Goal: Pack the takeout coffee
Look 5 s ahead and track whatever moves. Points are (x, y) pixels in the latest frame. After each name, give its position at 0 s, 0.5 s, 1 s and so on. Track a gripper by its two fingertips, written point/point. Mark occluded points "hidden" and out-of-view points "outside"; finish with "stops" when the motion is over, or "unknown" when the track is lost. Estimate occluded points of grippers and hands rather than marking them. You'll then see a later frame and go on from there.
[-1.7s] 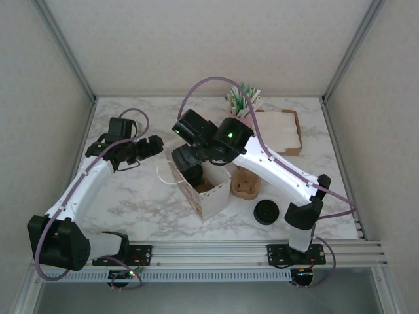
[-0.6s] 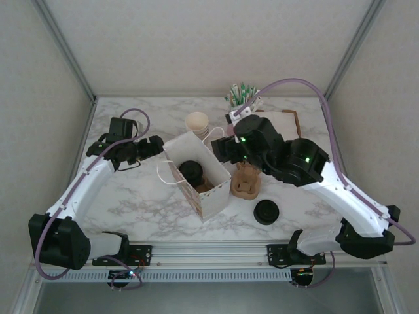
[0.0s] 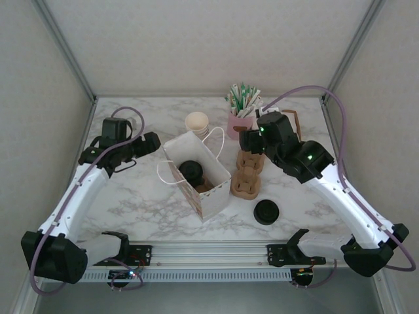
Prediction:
white wrapped straw: (246, 109) (246, 109) (246, 109) (246, 109) (246, 109) (246, 109) (247, 109) (248, 104) (252, 96) (263, 85) (265, 97)
robot's left gripper: (138, 149)/(158, 142) (132, 147)/(153, 140) (130, 145)/(151, 138) (130, 143)/(150, 137) (134, 143)/(151, 137) stops
robot's right gripper: (246, 134)/(266, 132) (267, 120)/(286, 123) (272, 87)/(287, 92) (261, 80)/(272, 84) (259, 87)/(267, 90) (255, 90)/(261, 93) (256, 92)/(257, 92) (256, 88)/(257, 88) (266, 72)/(267, 72) (284, 64)/(284, 64) (296, 88)/(297, 88)

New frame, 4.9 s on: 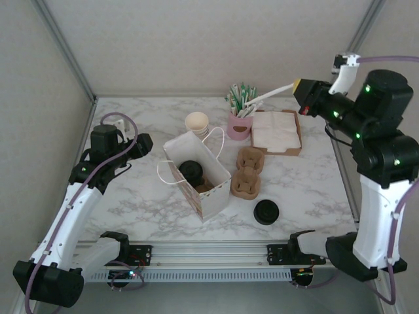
white wrapped straw: (270, 94) (244, 111) (218, 128) (216, 150) (209, 176) (204, 183) (209, 181) (205, 173) stops
robot's right gripper: (296, 82)/(296, 82) (285, 100)/(285, 100) (245, 108)/(245, 108) (233, 127)/(233, 127) (212, 155)/(212, 155) (203, 164)/(203, 163) (208, 168)/(208, 168) (204, 167)/(211, 163) (206, 150)/(216, 144) (255, 113)/(270, 112) (277, 107)/(290, 110)

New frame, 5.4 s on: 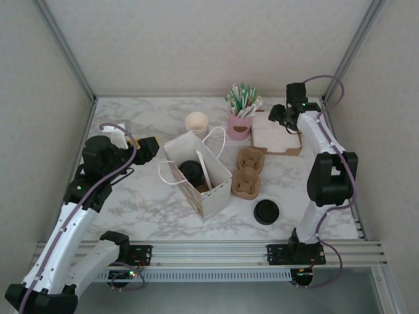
white paper napkin: (276, 131) (276, 131) (276, 131) (276, 131) (276, 131) (276, 131) (276, 131) (277, 124) (279, 110) (261, 113) (217, 127)
robot's right gripper: (274, 117)/(288, 123) (271, 124)/(285, 129) (270, 127)/(284, 132) (270, 131)/(282, 134) (273, 131)/(279, 133) (273, 132)/(278, 134) (275, 133)/(275, 133) (275, 124)/(275, 124) (284, 113)/(284, 113) (275, 114)/(275, 114) (219, 129)/(219, 129)

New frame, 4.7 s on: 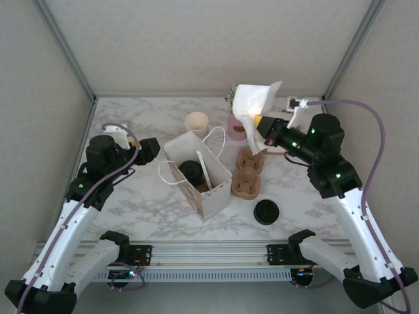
white paper napkin: (254, 114) (193, 136) (182, 144) (183, 150) (187, 153) (193, 156) (197, 159) (196, 160) (195, 165) (196, 168) (197, 171)
robot's right gripper: (256, 119)/(256, 119) (197, 140)/(197, 140) (177, 152)/(177, 152) (187, 155)/(187, 155) (197, 157)/(197, 157) (205, 155)/(205, 155) (207, 158)/(207, 158) (203, 161)/(204, 161) (200, 166)/(200, 166) (199, 170)/(200, 170) (196, 165)/(203, 162)

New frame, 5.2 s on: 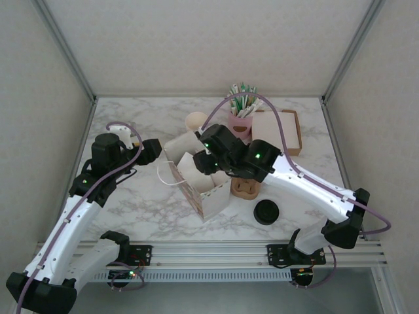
robot's left gripper: (143, 144)/(160, 142) (142, 144)/(160, 142) (125, 143)/(149, 137) (99, 150)/(125, 138) (105, 153)/(131, 144) (108, 158)/(132, 150) (111, 160)/(135, 153) (115, 154)/(139, 148) stops
robot's right gripper: (198, 159)/(205, 156) (214, 139)/(223, 136) (269, 132)/(281, 130) (286, 141)/(308, 142) (286, 151)/(311, 154) (287, 160)/(310, 166) (285, 161)/(307, 166) (281, 157)/(304, 161) (276, 154)/(298, 156) (275, 152)/(296, 153) (274, 152)/(295, 153)

